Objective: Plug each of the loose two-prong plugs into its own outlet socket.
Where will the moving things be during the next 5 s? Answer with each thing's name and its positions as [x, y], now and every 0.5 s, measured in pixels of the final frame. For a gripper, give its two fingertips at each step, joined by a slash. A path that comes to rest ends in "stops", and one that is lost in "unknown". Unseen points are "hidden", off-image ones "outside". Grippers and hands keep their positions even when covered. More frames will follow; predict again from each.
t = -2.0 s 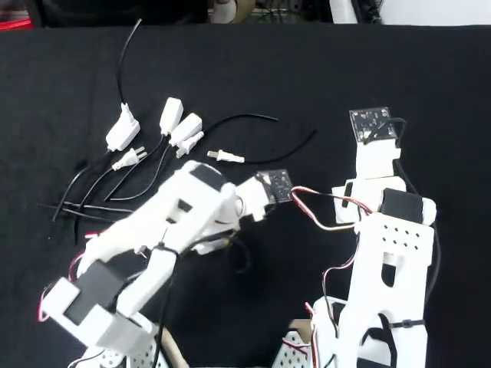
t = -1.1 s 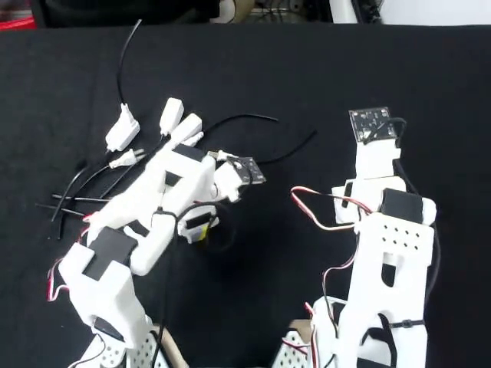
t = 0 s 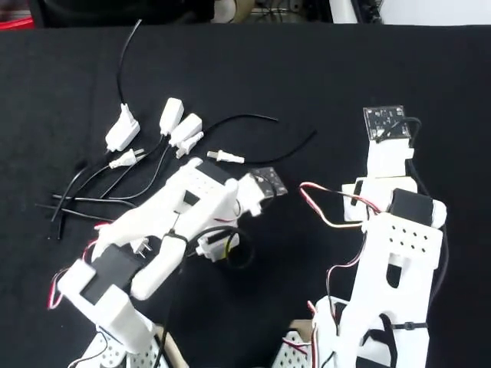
white outlet socket with black cord: [213, 245] [206, 222] stops
white two-prong plug with black cord: [227, 156] [227, 156] [227, 156] [227, 156] [227, 156] [227, 156] hidden hidden [227, 179] [250, 211] [257, 225]
left gripper: [207, 234]/[223, 256] [199, 210]/[216, 231] [182, 204]/[199, 225] [156, 221]/[171, 237] [130, 239]/[143, 250] [114, 250]/[127, 258] stops
right gripper: [373, 207]/[387, 208] [371, 206]/[385, 207] [365, 203]/[379, 203] [309, 190]/[323, 183] [254, 178]/[267, 162] [223, 168]/[235, 150] [226, 166]/[234, 152] [228, 168]/[233, 156] [230, 181]/[235, 170] [254, 215]/[256, 205] [269, 218]/[270, 202]

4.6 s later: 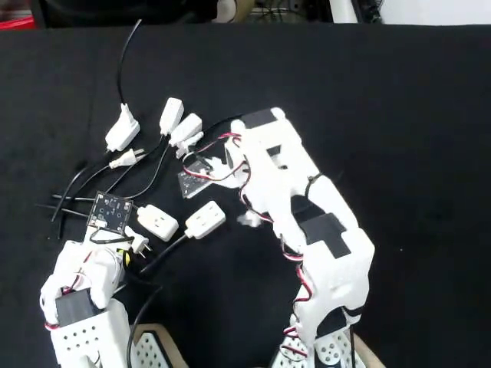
white two-prong plug with black cord: [255, 219] [257, 226] [256, 227] [256, 228] [256, 229] [270, 216] [276, 213] stops
right gripper: [260, 223]/[262, 212] [272, 216]/[272, 199] [269, 216]/[272, 208] [266, 215]/[273, 216] [263, 215]/[274, 222] [263, 198]/[274, 197] [265, 208]/[280, 199] [265, 211]/[283, 201] [267, 218]/[285, 207] [267, 219]/[285, 209] [271, 220]/[286, 212]

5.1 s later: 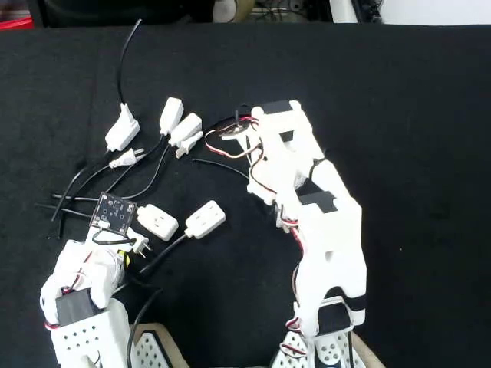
white two-prong plug with black cord: [279, 216] [278, 221] [260, 213] [241, 205] [222, 198] [215, 194] [209, 194] [207, 207] [204, 200] [198, 192] [191, 205]
left gripper: [114, 251]/[127, 259] [114, 251]/[127, 259] [114, 251]/[127, 259] [114, 251]/[127, 259] [114, 251]/[127, 259] [114, 251]/[127, 259] [114, 251]/[127, 259] [114, 251]/[127, 259] [114, 251]/[127, 259] [111, 238]/[128, 245] [108, 188]/[143, 188]
right gripper: [272, 220]/[286, 212] [272, 222]/[284, 215] [253, 214]/[265, 208] [233, 206]/[247, 201] [214, 199]/[229, 194] [206, 194]/[221, 188] [200, 195]/[215, 188] [199, 209]/[213, 202] [196, 202]/[211, 195] [189, 193]/[204, 185] [182, 206]/[196, 197]

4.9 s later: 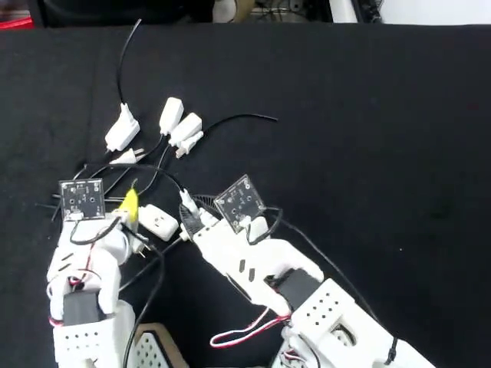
white two-prong plug with black cord: [190, 205] [195, 205] [198, 207] [205, 213] [209, 209] [214, 205] [214, 205] [206, 205] [208, 204] [209, 208] [210, 212]
left gripper: [97, 189]/[133, 189] [150, 182]/[183, 187] [160, 179]/[187, 183] [150, 178]/[179, 180] [121, 193]/[148, 193] [110, 211]/[129, 212] [104, 216]/[119, 218] stops
right gripper: [181, 205]/[196, 197] [186, 208]/[199, 197] [189, 209]/[201, 198] [194, 212]/[207, 200] [199, 207]/[215, 200] [205, 203]/[220, 197] [205, 205]/[220, 199] [196, 205]/[213, 199] [198, 204]/[214, 198] [199, 209]/[215, 202] [201, 214]/[216, 206]

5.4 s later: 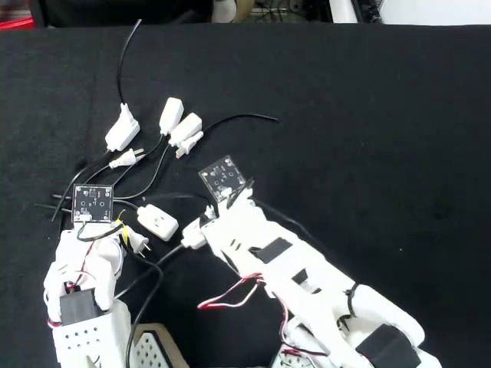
white outlet socket with black cord: [203, 232] [203, 232] [203, 232] [203, 232] [203, 232] hidden hidden hidden hidden [87, 134] [87, 135]
white two-prong plug with black cord: [210, 215] [209, 218] [210, 221] [210, 222] [210, 222] hidden hidden hidden hidden [97, 128] [99, 126]
left gripper: [105, 217]/[120, 219] [105, 217]/[120, 219] [117, 227]/[133, 231] [145, 232]/[163, 243] [164, 228]/[184, 244] [161, 222]/[178, 237] [158, 217]/[173, 230] [114, 176]/[130, 187] [77, 133]/[94, 139] [80, 129]/[101, 137] [77, 138]/[108, 149]
right gripper: [202, 219]/[216, 209] [195, 229]/[217, 215] [243, 227]/[265, 212] [285, 209]/[301, 199] [293, 196]/[307, 189] stops

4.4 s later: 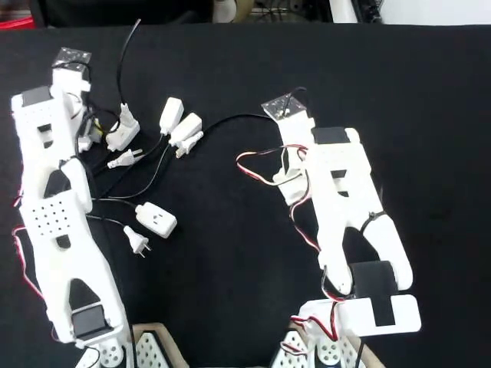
left gripper: [81, 129]/[100, 136] [78, 132]/[108, 141] [72, 164]/[109, 181] [104, 199]/[135, 225] [139, 226]/[160, 259] [144, 215]/[157, 247] [146, 207]/[157, 230] [155, 224]/[166, 242] [174, 244]/[186, 263] [172, 250]/[196, 284] [182, 242]/[196, 263]

